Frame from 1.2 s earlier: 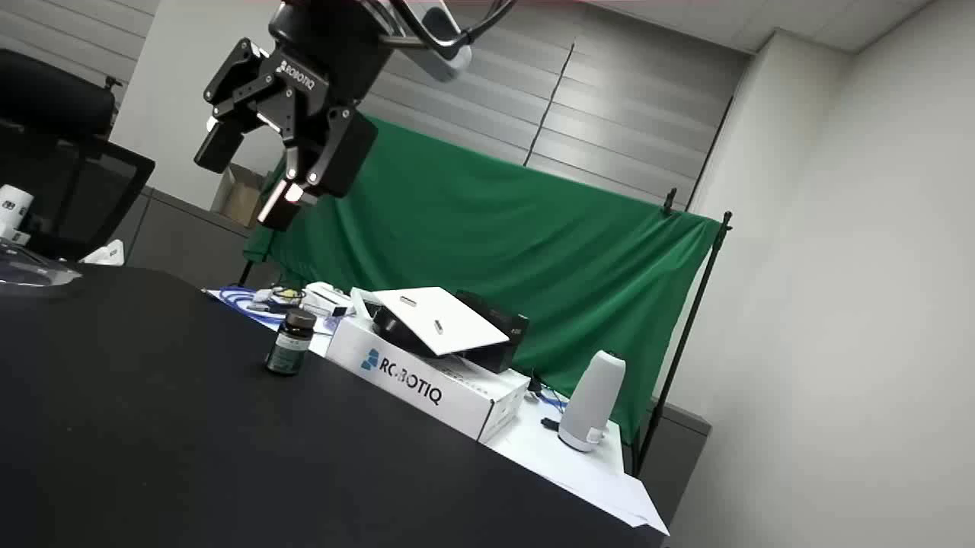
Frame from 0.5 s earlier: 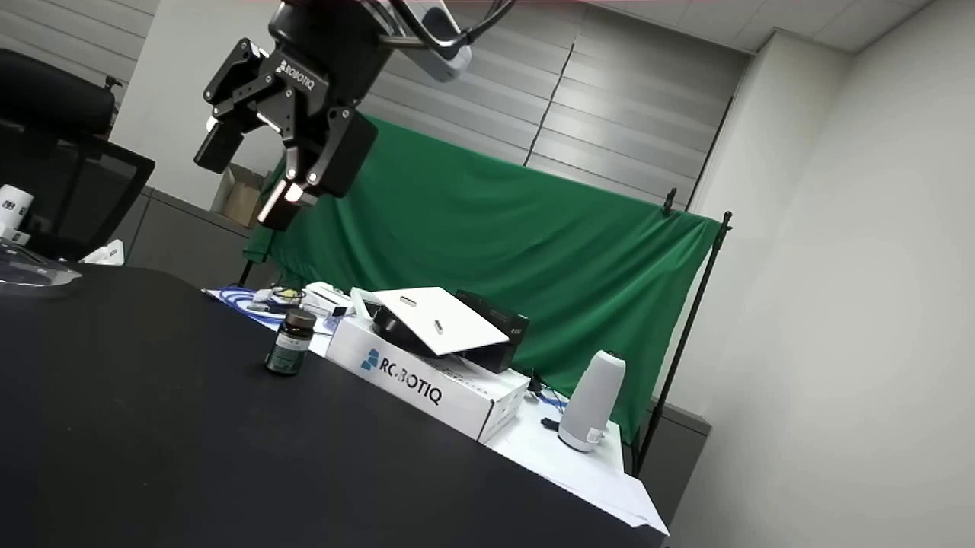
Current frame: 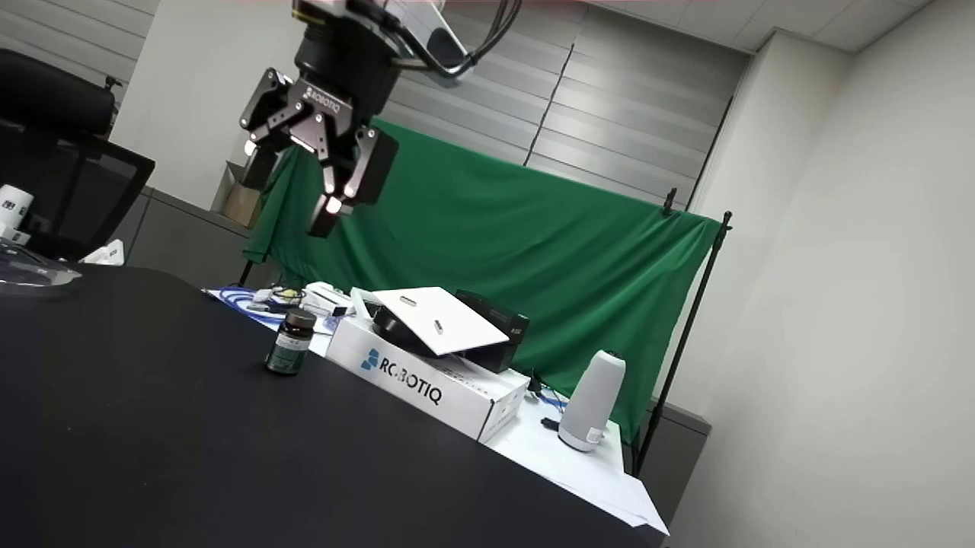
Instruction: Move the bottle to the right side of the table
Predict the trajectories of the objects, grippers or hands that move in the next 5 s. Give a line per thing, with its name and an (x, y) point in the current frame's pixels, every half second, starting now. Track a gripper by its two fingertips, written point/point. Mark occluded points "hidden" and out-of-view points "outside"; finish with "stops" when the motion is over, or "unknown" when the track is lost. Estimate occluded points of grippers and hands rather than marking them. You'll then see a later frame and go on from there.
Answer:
gripper: (316, 234)/(256, 191) (348, 263)/(296, 236) (350, 279)/(304, 256) (351, 278)/(305, 255) (367, 274)/(321, 254) (362, 279)/(319, 264) (341, 295)/(299, 281) (341, 308)/(299, 294) (331, 322)/(289, 307) (318, 330)/(289, 319) (317, 326)/(291, 316)

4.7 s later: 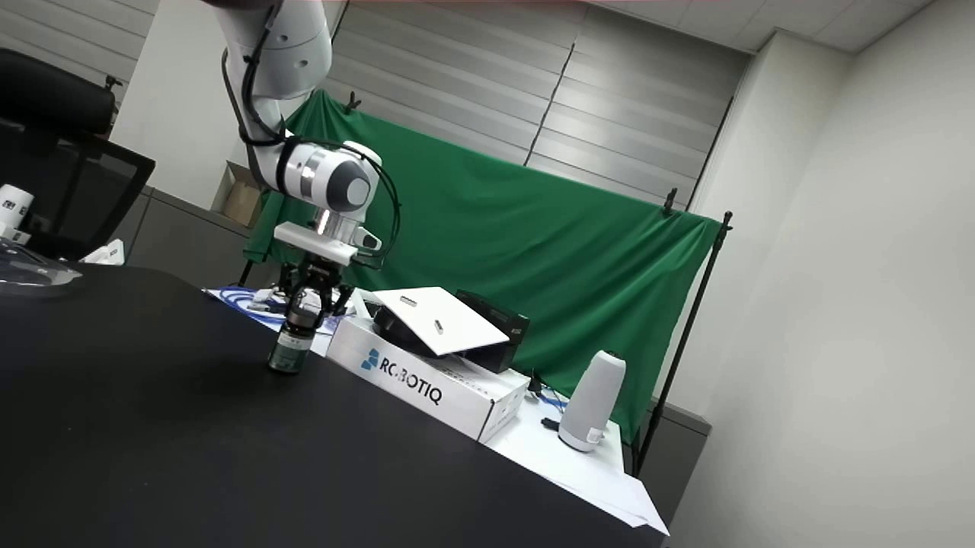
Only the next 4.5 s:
dark bottle with green label: (292, 341) (310, 327) (343, 318) (362, 328) (334, 385) (303, 470) (286, 521) (285, 533) (286, 539) (286, 546)
gripper: (316, 329)/(290, 319) (330, 315)/(304, 306) (368, 298)/(340, 291) (388, 306)/(356, 298) (372, 356)/(331, 343) (352, 439)/(297, 419) (330, 488)/(270, 462) (339, 504)/(278, 479) (331, 527)/(268, 500) (385, 459)/(291, 422)

